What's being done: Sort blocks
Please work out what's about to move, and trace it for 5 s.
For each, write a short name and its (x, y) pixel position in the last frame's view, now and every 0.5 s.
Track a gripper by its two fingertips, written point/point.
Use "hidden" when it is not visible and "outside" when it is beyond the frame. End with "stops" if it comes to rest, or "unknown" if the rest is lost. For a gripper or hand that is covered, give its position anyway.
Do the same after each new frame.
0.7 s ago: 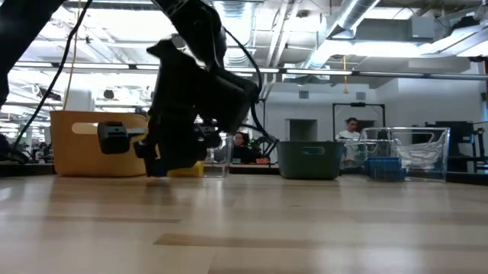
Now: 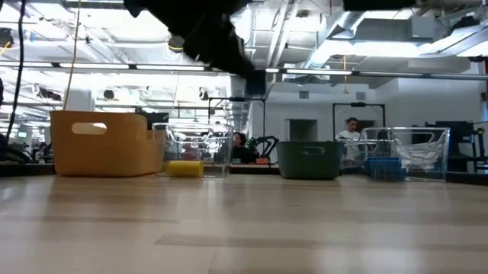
blue block: (255, 82) hidden hidden hidden hidden hidden (367, 113) (379, 143) (379, 165) stops
robot's left gripper: (262, 87)/(261, 88) (292, 10)/(292, 7) outside outside (291, 12)/(293, 8) (277, 43)/(279, 39) (255, 68)/(254, 70) (220, 64)/(216, 64) (185, 65)/(181, 60) (157, 63)/(152, 56) (150, 66)/(143, 59)
robot's right gripper: (345, 4)/(347, 10) outside/(326, 8) (301, 8)/(303, 13) (282, 4)/(286, 8) (285, 19)/(286, 20) (308, 45)/(310, 46) (366, 110)/(370, 109) (381, 144)/(387, 143) (365, 119)/(375, 120) (389, 64)/(396, 75) (387, 11)/(384, 29)

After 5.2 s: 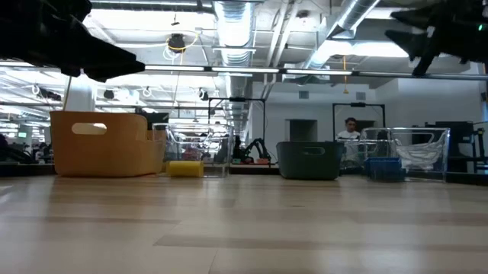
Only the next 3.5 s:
robot's left gripper: (145, 65)/(137, 58) (129, 71)/(122, 68) (111, 99)/(102, 97) (104, 74)/(94, 71) (96, 105)/(86, 104) (93, 112)/(83, 112) stops
robot's right gripper: (391, 11)/(386, 29) (392, 10)/(386, 26) (381, 46)/(375, 59) (379, 73)/(374, 85) stops

